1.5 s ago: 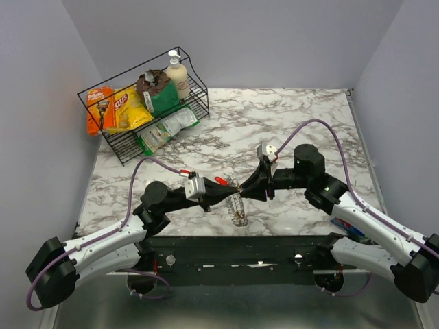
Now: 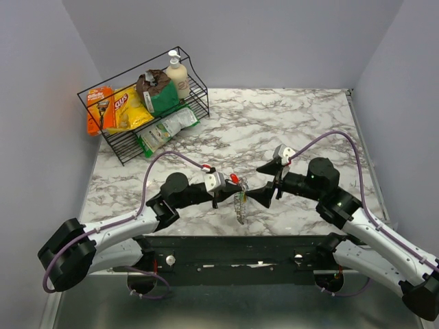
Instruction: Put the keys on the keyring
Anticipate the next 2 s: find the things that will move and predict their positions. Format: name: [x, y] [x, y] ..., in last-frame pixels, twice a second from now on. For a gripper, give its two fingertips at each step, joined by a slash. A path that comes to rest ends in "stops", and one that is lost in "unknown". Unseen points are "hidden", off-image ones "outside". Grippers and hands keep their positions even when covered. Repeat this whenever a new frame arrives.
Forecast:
metal keyring disc with tagged keys: [240, 200] [241, 208] [233, 210] [240, 206] [240, 204]
robot's left gripper: [242, 188]/[242, 188] [235, 192]/[235, 192] [221, 195]/[221, 195] [222, 191]/[226, 196] [215, 160]/[234, 172]

